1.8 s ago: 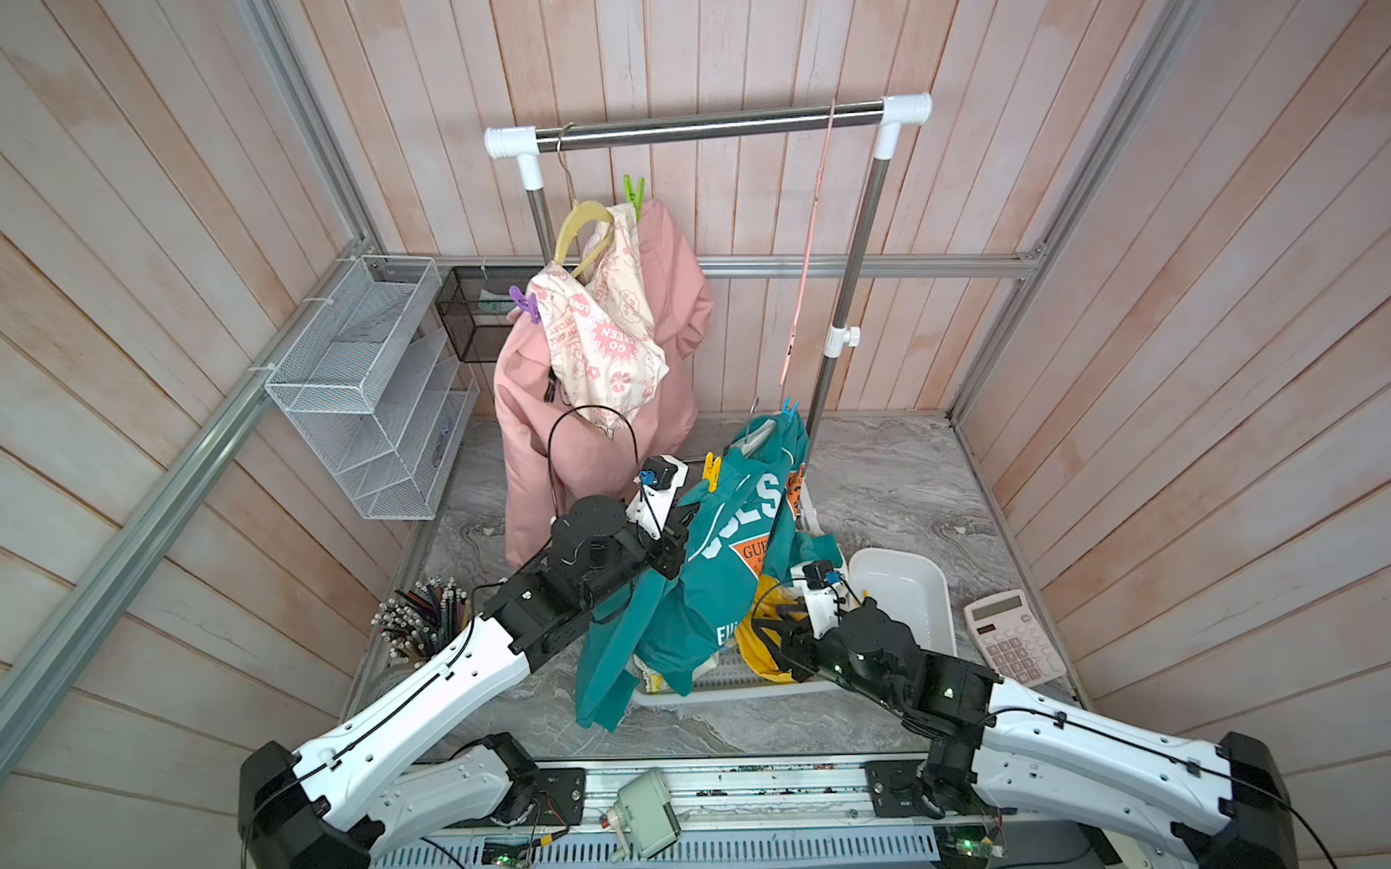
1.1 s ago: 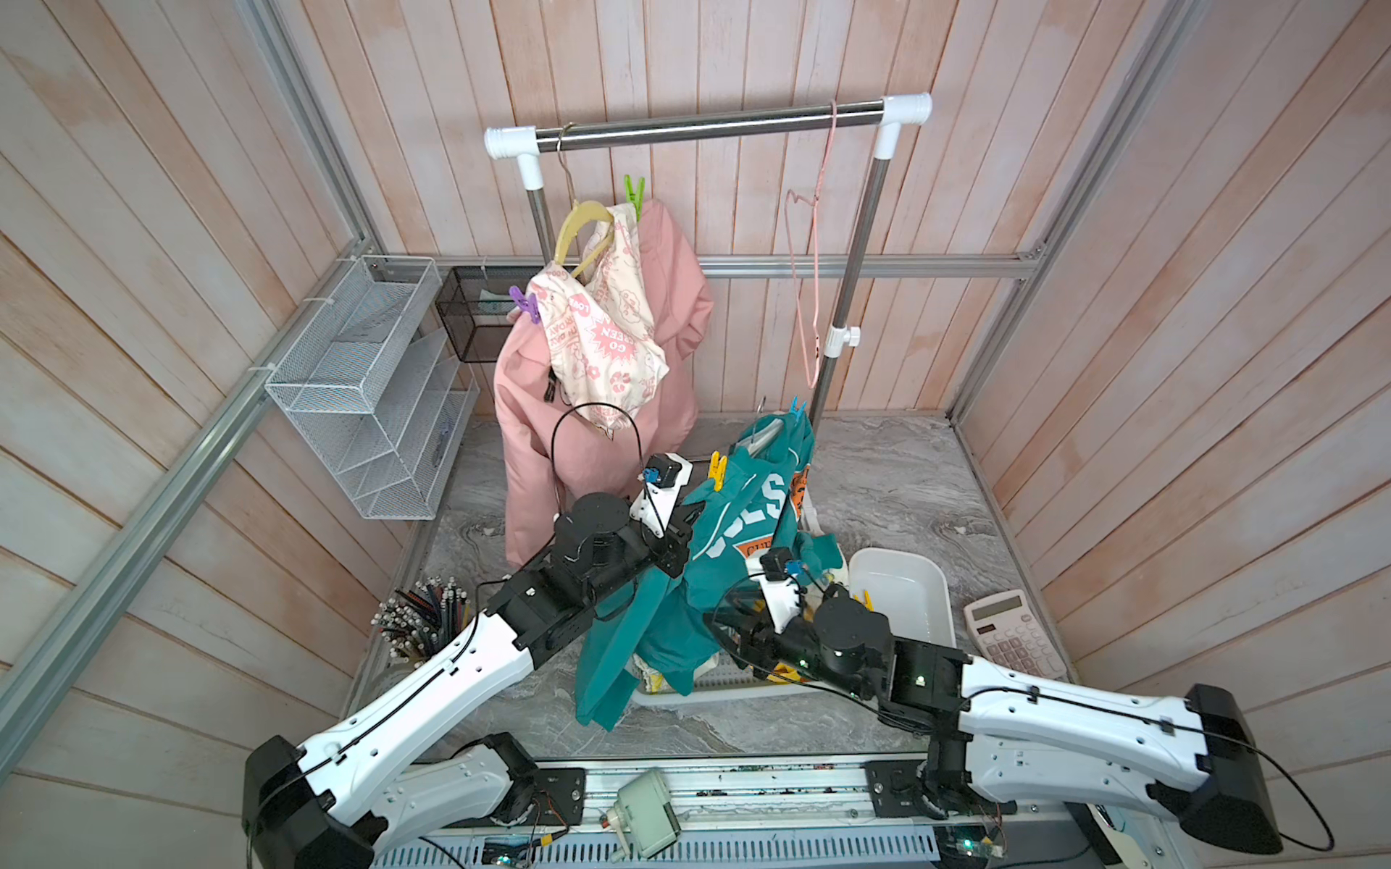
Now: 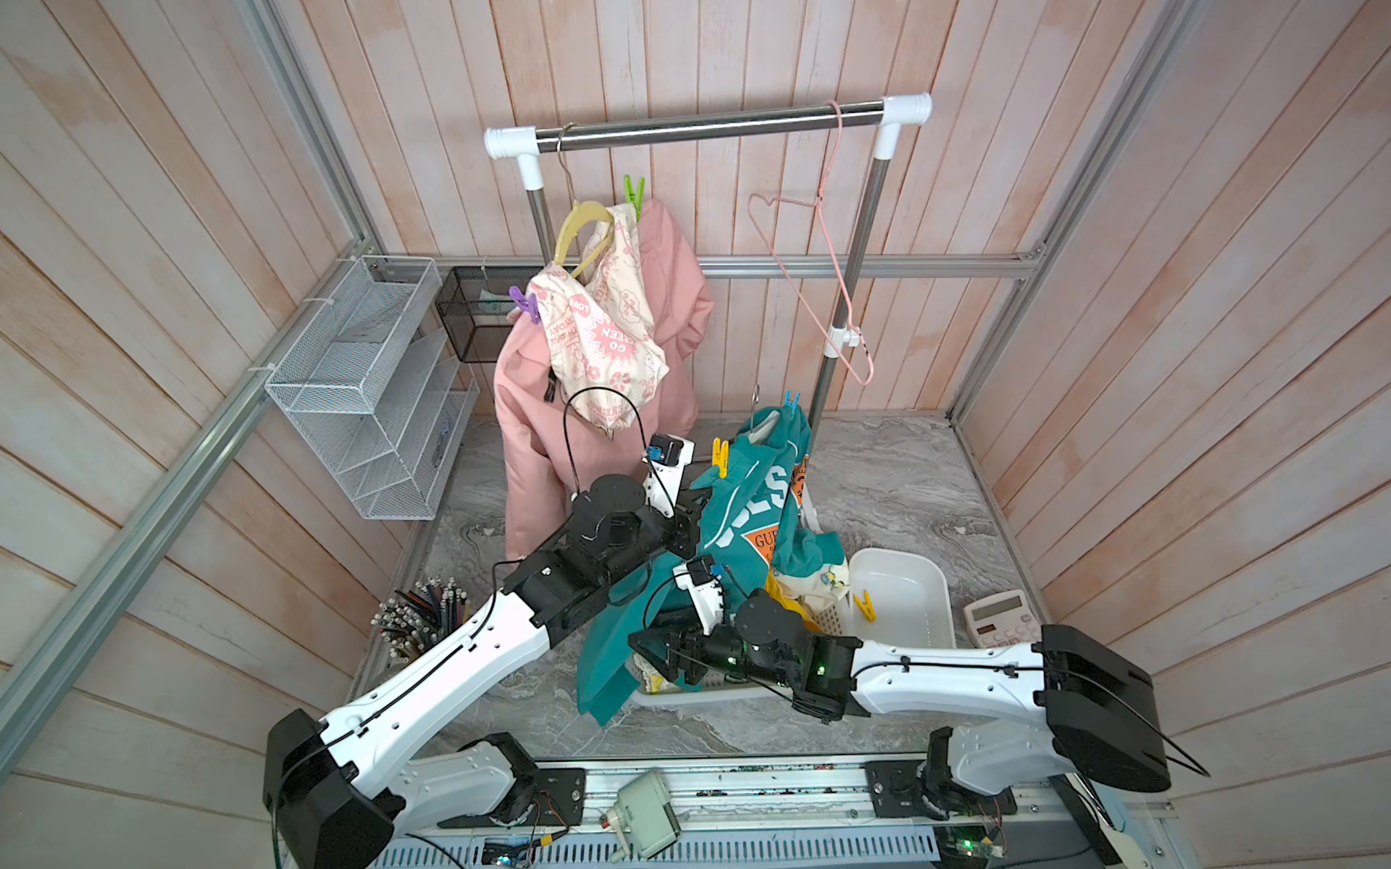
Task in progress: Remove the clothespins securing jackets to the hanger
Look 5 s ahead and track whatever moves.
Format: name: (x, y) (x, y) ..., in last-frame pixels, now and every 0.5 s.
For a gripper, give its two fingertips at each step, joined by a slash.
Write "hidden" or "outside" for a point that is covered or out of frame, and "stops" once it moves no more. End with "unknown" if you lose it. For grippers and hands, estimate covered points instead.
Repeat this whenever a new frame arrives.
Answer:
teal jacket: (709, 550) (709, 548) (716, 546) (736, 552) (735, 562) (737, 571) (733, 576) stops
cream hanger: (759, 439) (759, 439) (764, 442) (773, 458) (762, 479) (769, 506) (780, 530) (787, 543) stops
yellow clothespin: (719, 456) (719, 454) (725, 458) (725, 481) (717, 511) (735, 543) (754, 582) (772, 606) (773, 616) stops
teal clothespin: (791, 400) (789, 400) (799, 400) (820, 414) (807, 433) (819, 461) (826, 489) (830, 500) stops
robot's left gripper: (706, 489)/(709, 491) (707, 488)/(710, 489) (712, 489)/(715, 490) (709, 520)/(712, 522) (701, 541)/(704, 544) (714, 575)/(717, 578) (729, 606)/(731, 609) (741, 626)/(743, 629) (745, 635)/(747, 638) stops
robot's right gripper: (630, 639)/(651, 622) (623, 625)/(640, 614) (660, 599)/(661, 599) (713, 586)/(713, 585) (742, 594)/(769, 583) (861, 521)/(879, 527) (862, 487)/(875, 495) (853, 502)/(865, 512) (845, 504)/(856, 514) (846, 495)/(857, 504) (836, 502)/(846, 510)

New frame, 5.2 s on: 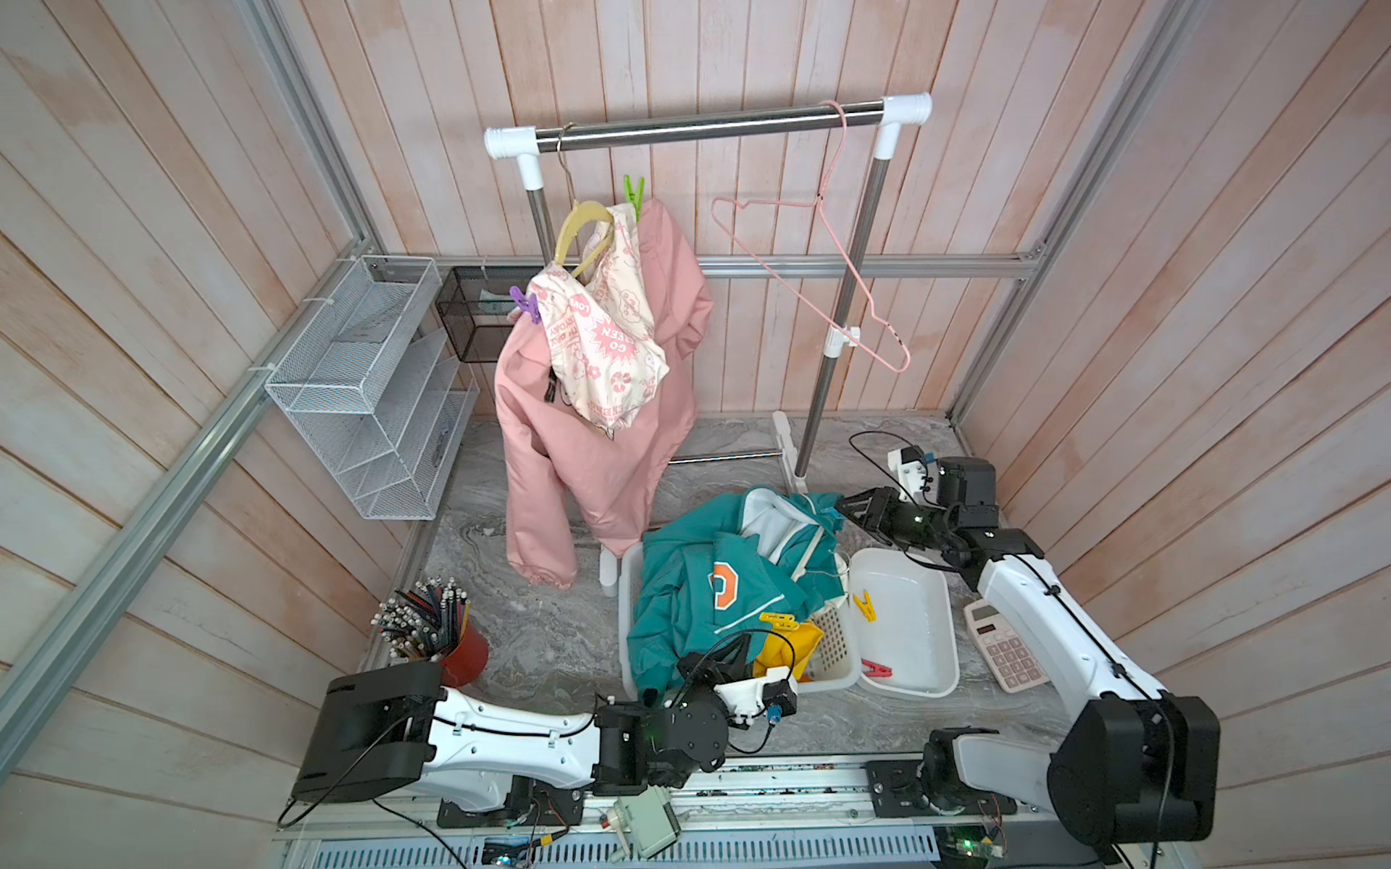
teal clothespin: (832, 506) (832, 506) (832, 506) (832, 506) (832, 506) (832, 506) (832, 506) (832, 506) (844, 514) (860, 526) (869, 575)
robot's right gripper: (836, 504)/(844, 511) (840, 508)/(844, 511) (843, 503)/(853, 510) (845, 510)/(857, 521) (833, 509)/(845, 521) (831, 509)/(842, 519) (831, 506)/(842, 517) (834, 505)/(840, 511) (835, 506)/(839, 510) (851, 503)/(854, 506) (883, 567)/(885, 570)

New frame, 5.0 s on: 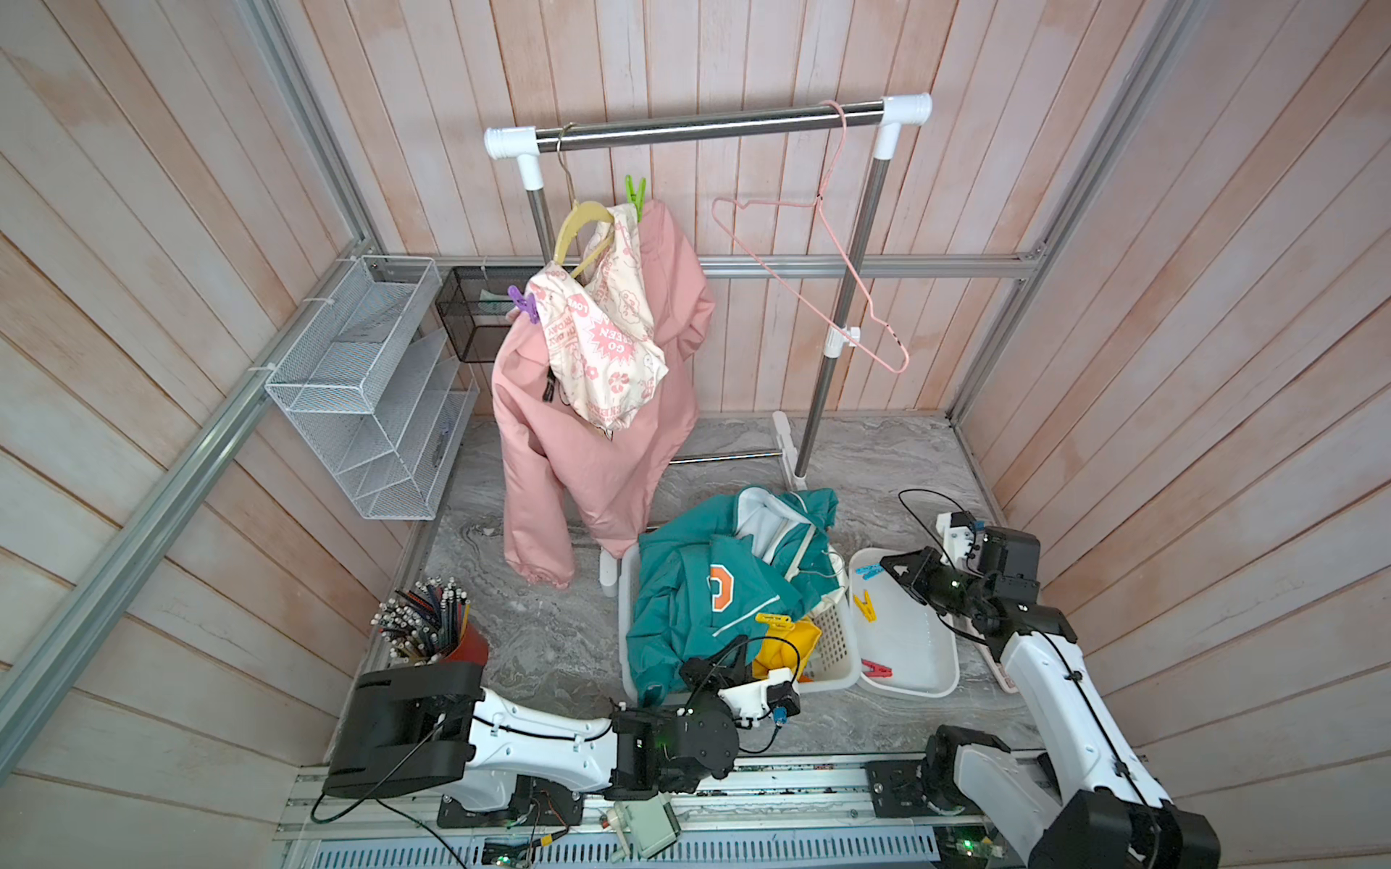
cream hanger: (791, 552) (787, 547) (778, 539) (765, 528) stops
yellow clothespin: (774, 621) (767, 610) (754, 593) (733, 574) (728, 572) (724, 571) (724, 571) (728, 569) (731, 567) (733, 565) hidden
teal clothespin: (869, 571) (865, 624) stops
robot's left gripper: (744, 639)/(746, 642) (740, 631)/(742, 634) (731, 618)/(733, 621) (716, 607)/(719, 610) (707, 604)/(710, 606) (709, 606)/(712, 608) (709, 606)/(713, 608) (700, 594)/(724, 612) (679, 540)/(730, 571) (719, 541)/(750, 562) (731, 541)/(752, 556)
robot's right gripper: (883, 561)/(885, 563) (879, 591)/(896, 606) (847, 547)/(868, 545) (794, 535)/(819, 523) (778, 520)/(803, 503) (756, 518)/(777, 499) (751, 518)/(764, 505) (748, 514)/(748, 513) stops

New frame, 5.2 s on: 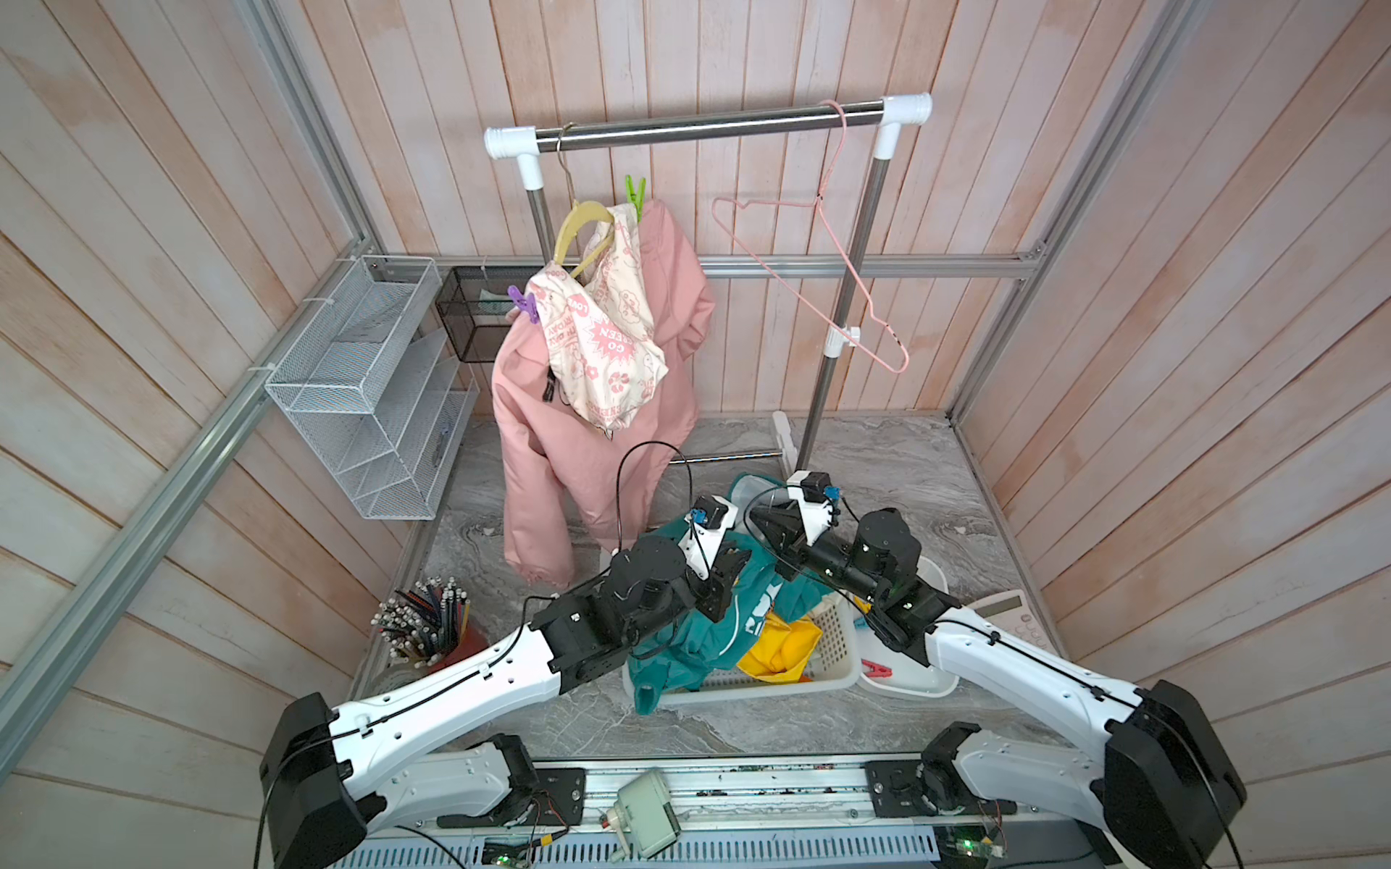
yellow clothespin: hidden (733, 569) (743, 576) hidden hidden hidden hidden hidden (913, 673) stops
robot's left gripper: (736, 545)/(748, 554) (735, 543)/(740, 547) (747, 548)/(751, 552) (839, 660)/(843, 665) (873, 656)/(876, 659) (914, 651)/(916, 654) (919, 631)/(930, 645) (905, 625)/(936, 669) (883, 660)/(920, 724) (794, 605)/(844, 661) (702, 587)/(749, 623)

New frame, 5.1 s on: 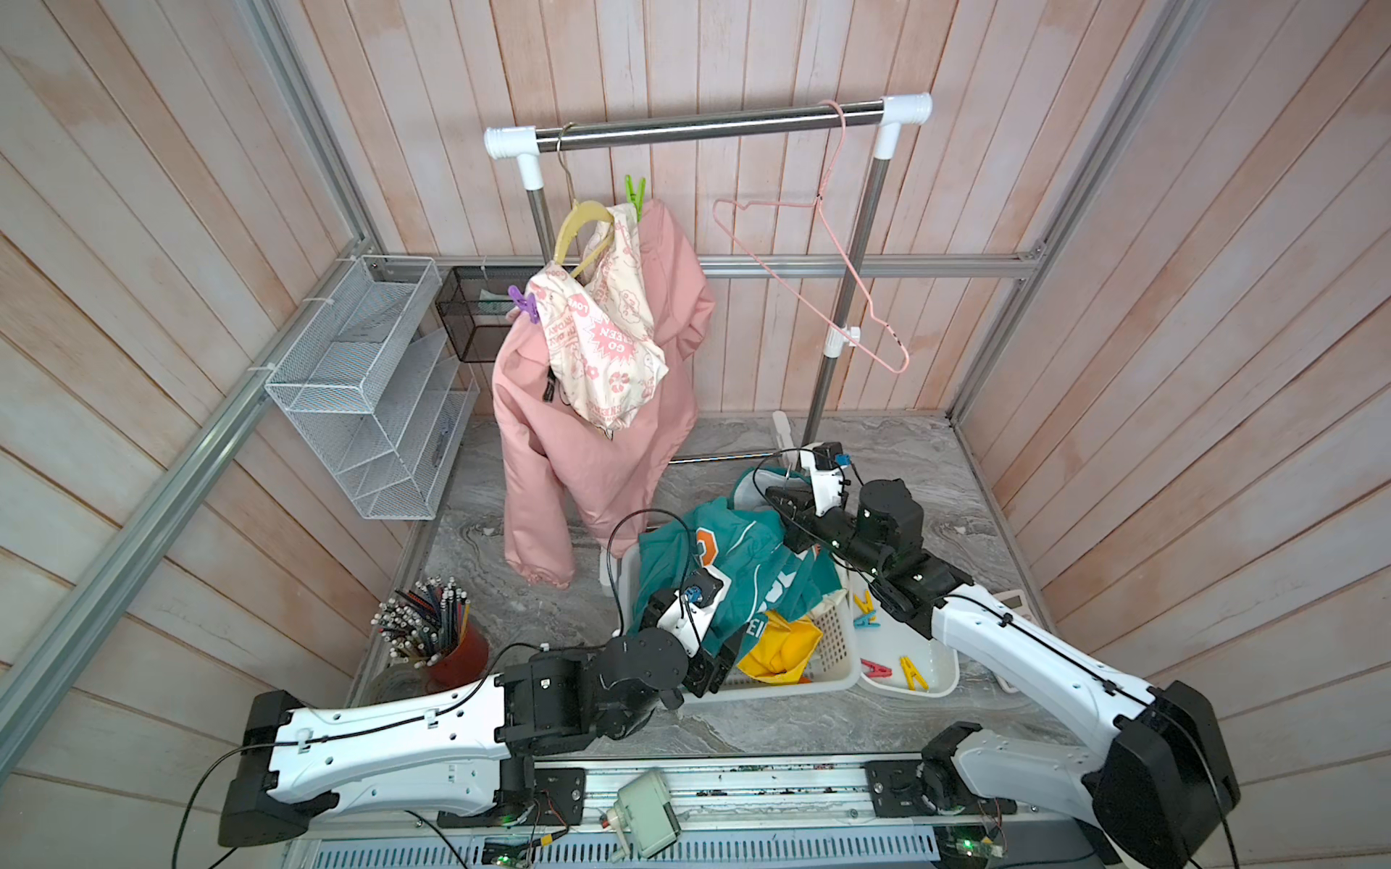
robot's left gripper: (702, 591)/(745, 626) (707, 601)/(721, 613) (709, 602)/(710, 603) (692, 607)/(693, 608) (671, 579)/(710, 610) (685, 563)/(721, 591) (710, 575)/(718, 582) (702, 584)/(703, 584) (690, 581)/(713, 600) (699, 542)/(736, 573) (723, 556)/(733, 566)
robot's right gripper: (767, 491)/(768, 491) (770, 491)/(770, 491) (772, 490)/(773, 490) (785, 486)/(786, 486) (789, 484)/(789, 484) (786, 485)/(787, 485) (789, 483)/(790, 483) (799, 480)/(800, 480) stops

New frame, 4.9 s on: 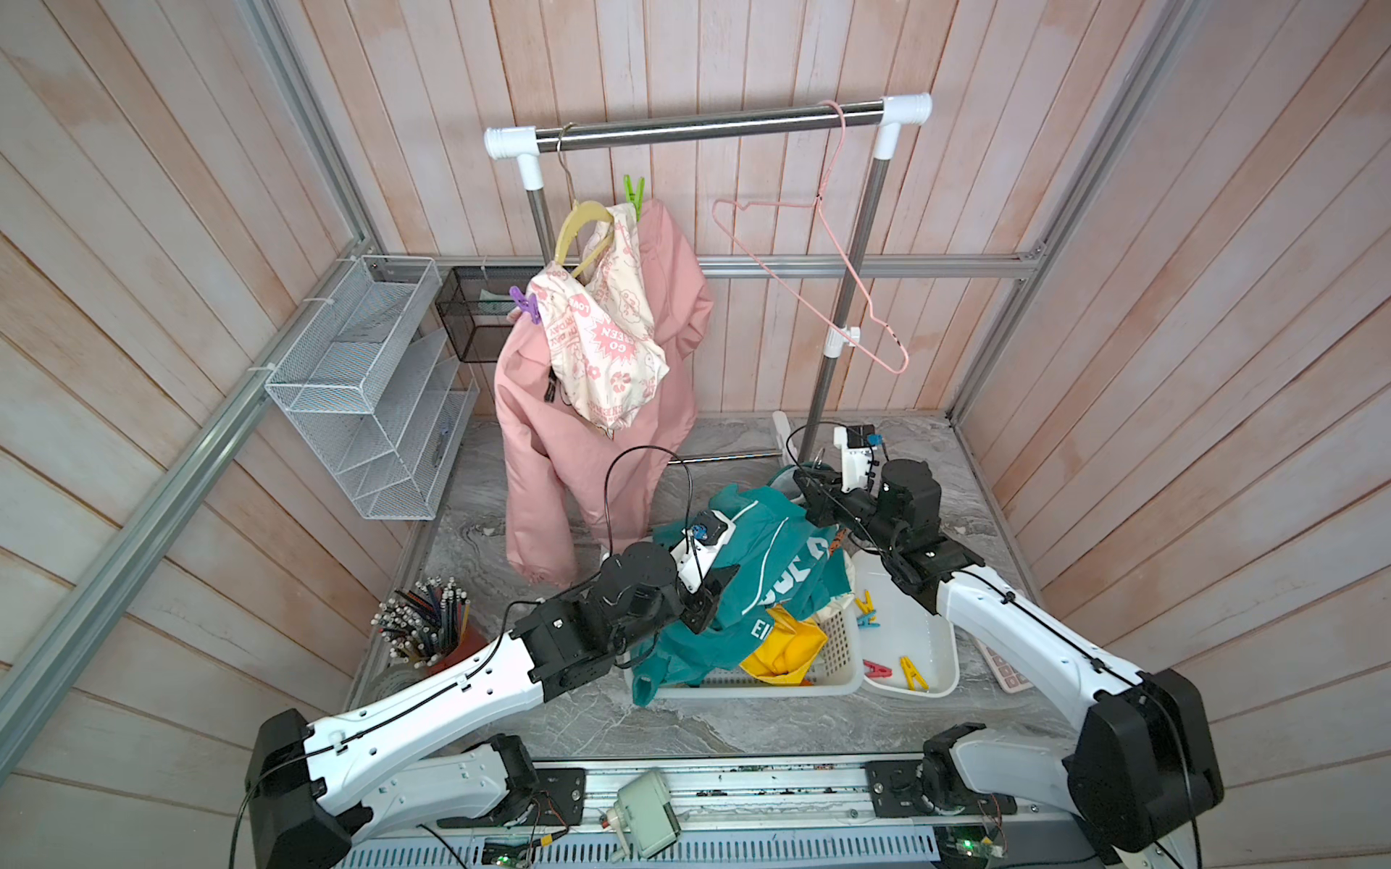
cream hanger: (789, 493) (790, 493) (790, 493) (782, 496) (753, 502) (745, 506) (743, 506) (743, 504) (738, 500) (730, 492) (726, 503)
robot's left gripper: (718, 552)/(737, 569) (714, 564)/(715, 565) (700, 580)/(701, 580) (715, 596)/(716, 597) (694, 554)/(734, 586) (678, 504)/(725, 536) (688, 493)/(718, 516) (708, 504)/(720, 514) (716, 513)/(718, 515) (692, 503)/(694, 505) (681, 519)/(683, 521)
robot's right gripper: (796, 473)/(797, 473) (794, 472)/(795, 471) (811, 460)/(812, 460) (809, 455)/(809, 455) (779, 454)/(780, 454) (771, 456)/(772, 455) (769, 456)/(769, 456) (768, 454)/(769, 453) (764, 453)/(772, 449) (790, 459)/(811, 446) (821, 474)/(845, 467)

